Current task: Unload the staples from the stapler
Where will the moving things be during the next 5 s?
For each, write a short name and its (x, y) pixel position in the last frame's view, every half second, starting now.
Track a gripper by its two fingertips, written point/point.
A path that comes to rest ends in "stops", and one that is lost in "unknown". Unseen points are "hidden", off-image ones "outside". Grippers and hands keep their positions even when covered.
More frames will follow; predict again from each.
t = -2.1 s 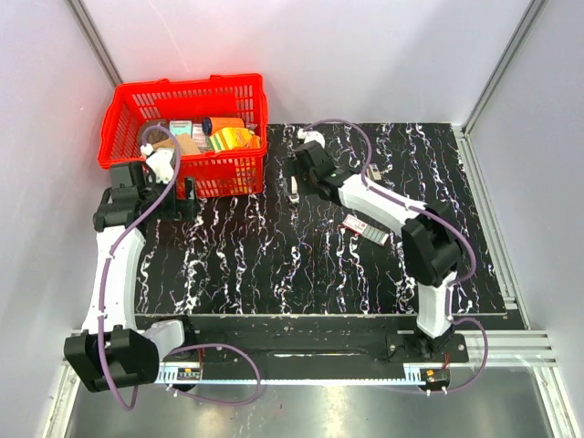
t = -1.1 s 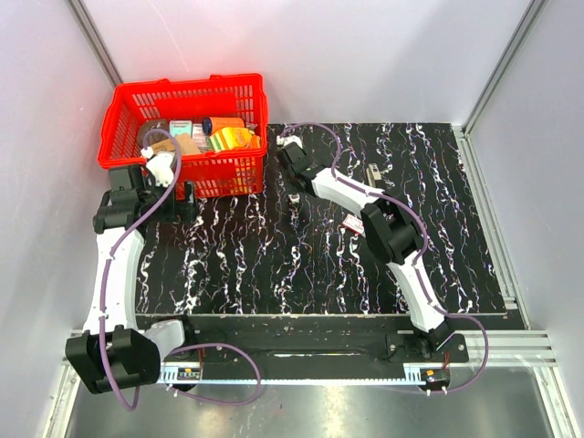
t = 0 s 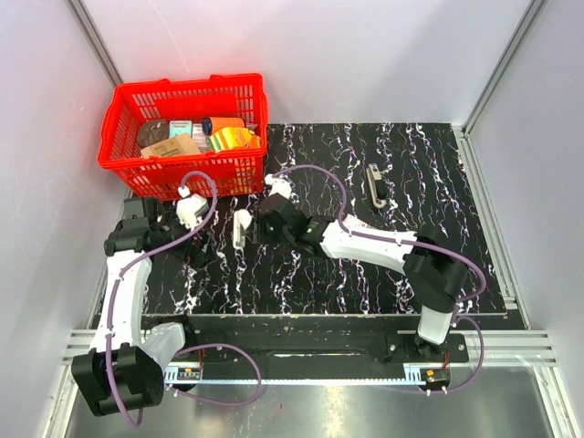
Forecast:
white stapler: (241, 228) (232, 228) (229, 230) (233, 229) (246, 235) (250, 242) hidden (254, 237) (252, 247) stops
left gripper: (197, 268)/(208, 244) (204, 270)/(218, 249) (211, 265)/(223, 245) (218, 255)/(227, 239) (241, 245)/(242, 233) (249, 249)/(252, 236) (236, 244)/(243, 227) (197, 228)/(209, 212) (194, 232)/(212, 219) (203, 239)/(221, 226) (214, 241)/(231, 228)
right gripper: (252, 240)/(253, 223) (244, 239)/(247, 224) (239, 241)/(245, 230) (241, 246)/(246, 235) (253, 257)/(255, 244) (261, 256)/(262, 242) (264, 244)/(264, 229) (258, 250)/(260, 235) (245, 259)/(259, 252) (266, 245)/(291, 240) (340, 196)/(363, 202)

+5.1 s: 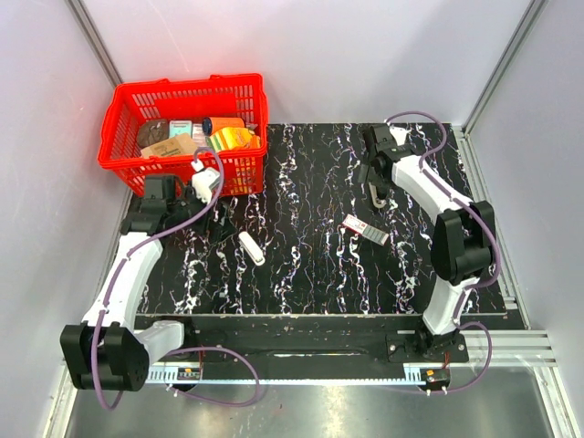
white stapler: (252, 248) (252, 248) (252, 248) (252, 248) (252, 248) (251, 249) (247, 250) (245, 250) (245, 249) (243, 249) (224, 253)
beige and black stapler: (376, 185) (376, 185) (372, 184) (324, 195) (310, 213) (307, 227) (311, 225) (298, 229) (285, 234) (271, 240) (248, 246)
left gripper: (217, 242)/(235, 229) (220, 243)/(237, 231) (220, 243)/(237, 231) (221, 246)/(239, 233) (241, 250)/(259, 235) (260, 258)/(278, 240) (255, 270)/(277, 257) (244, 265)/(266, 250) (234, 259)/(254, 243) (223, 253)/(242, 236) (219, 250)/(237, 234)
right gripper: (361, 183)/(384, 191) (363, 184)/(385, 191) (367, 189)/(380, 191) (323, 199)/(335, 198) (311, 219)/(319, 211) (310, 236)/(313, 222) (314, 235)/(316, 220) (301, 239)/(303, 224) (288, 243)/(290, 229) (274, 248)/(277, 234) (252, 252)/(256, 239)

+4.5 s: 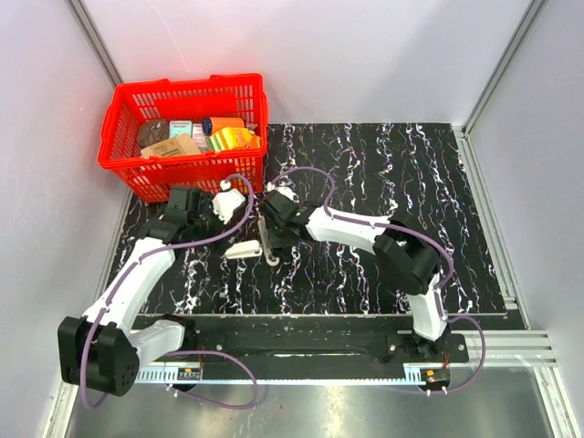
white stapler: (243, 249) (223, 254) (214, 255) stops
beige and black stapler: (269, 241) (247, 246) (263, 236) (278, 223) (275, 215) (277, 226) (282, 242) (281, 235) (276, 223) (278, 219) (285, 219)
left gripper: (222, 253)/(241, 235) (219, 250)/(236, 233) (227, 250)/(245, 235) (243, 252)/(262, 238) (251, 251)/(270, 236) (244, 246)/(263, 229) (242, 242)/(260, 225) (248, 251)/(266, 235) (249, 256)/(268, 242) (252, 245)/(268, 233) (267, 235)/(278, 222)
right gripper: (273, 248)/(276, 235) (250, 253)/(254, 239) (267, 244)/(269, 230) (282, 234)/(284, 219) (278, 230)/(283, 213) (280, 240)/(287, 224) (287, 254)/(293, 238) (286, 247)/(292, 232) (281, 238)/(288, 223) (282, 242)/(289, 228) (290, 250)/(295, 235)

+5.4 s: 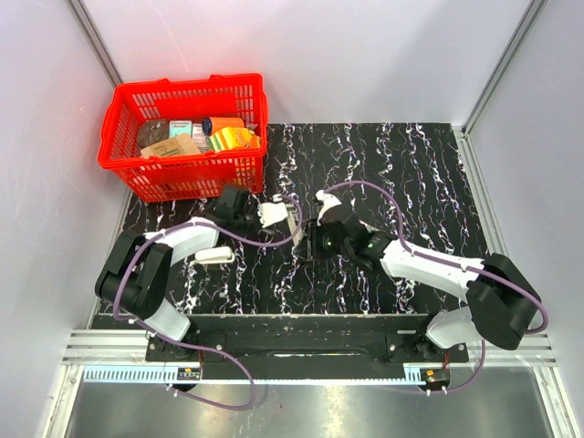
beige and black stapler: (291, 222) (292, 211) (292, 201) (290, 193) (292, 194) (295, 204) (295, 209) stops
small staple strip: (267, 232) (257, 238) (252, 244) stops
left gripper: (283, 230)/(287, 215) (284, 230)/(290, 214) (285, 232)/(293, 214) (246, 220)/(260, 207) (215, 220)/(233, 210) (207, 232)/(226, 221) (206, 236)/(225, 224) (205, 238)/(225, 226) stops
right gripper: (298, 255)/(300, 239) (299, 243)/(300, 226) (296, 230)/(297, 212) (289, 215)/(296, 204) (289, 206)/(302, 204) (292, 211)/(305, 208) (300, 207)/(317, 204) (333, 196)/(356, 197) (357, 207)/(381, 216) (372, 213)/(394, 228) (367, 215)/(391, 230)

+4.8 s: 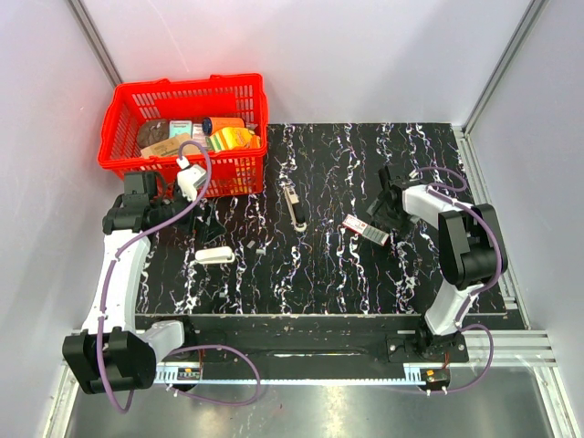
red and white staple box: (365, 230) (361, 230) (346, 236) (331, 249) (321, 263) (319, 269) stops
left gripper: (204, 241)/(224, 230) (204, 241)/(224, 230) (203, 242)/(223, 231) (202, 243)/(222, 232) (202, 243)/(222, 232) (200, 242)/(220, 230) (194, 240)/(214, 227) (186, 240)/(206, 225) (181, 239)/(201, 224) stops
right gripper: (370, 214)/(392, 229) (361, 217)/(387, 232) (342, 223)/(371, 238) (325, 237)/(355, 248) (313, 251)/(346, 260) (302, 241)/(334, 249) (278, 223)/(305, 228) (250, 229)/(279, 233) (235, 237)/(265, 241) (239, 241)/(262, 243) (243, 243)/(260, 244)

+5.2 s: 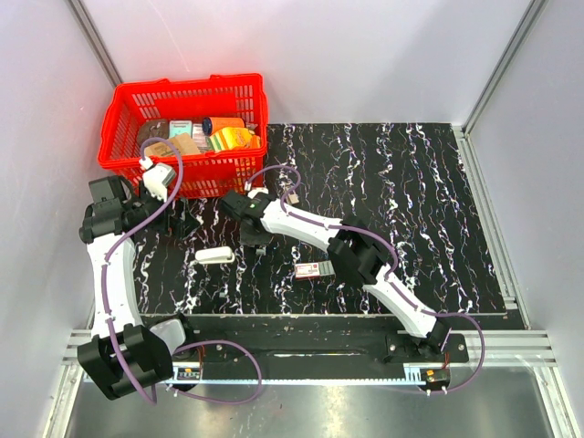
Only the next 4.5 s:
right gripper: (245, 244)/(258, 245) (248, 244)/(256, 245) (248, 243)/(255, 244) (267, 243)/(274, 244) (298, 256)/(305, 257) (316, 268)/(324, 268) (320, 271)/(327, 270) (322, 272)/(329, 271) (327, 272)/(334, 270) (329, 274)/(336, 272)

